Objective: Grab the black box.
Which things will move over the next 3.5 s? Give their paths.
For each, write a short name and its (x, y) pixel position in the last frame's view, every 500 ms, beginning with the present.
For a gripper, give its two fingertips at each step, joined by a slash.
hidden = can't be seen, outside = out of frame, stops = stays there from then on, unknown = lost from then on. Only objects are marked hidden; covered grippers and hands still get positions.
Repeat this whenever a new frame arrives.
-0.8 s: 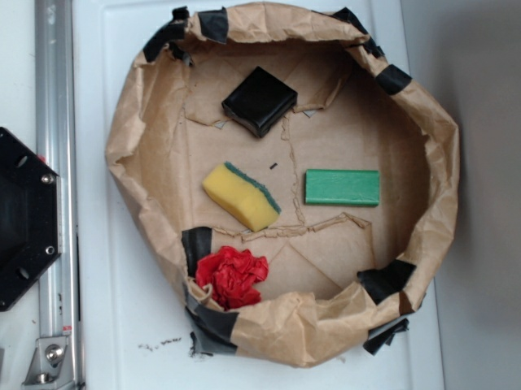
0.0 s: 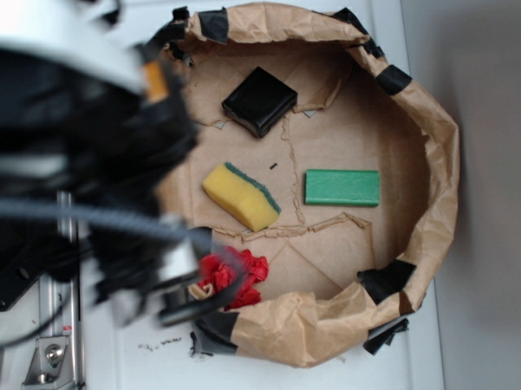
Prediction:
yellow and green sponge: (242, 196) (242, 196) (242, 196) (242, 196) (242, 196) (242, 192) (241, 184) (241, 179)
robot gripper: (163, 264)/(130, 154) (263, 188)/(223, 93) (285, 170)/(245, 79) (282, 152)/(245, 75) (274, 138)/(241, 74) (274, 147)/(243, 81) (280, 159)/(249, 93) (285, 169)/(254, 102)

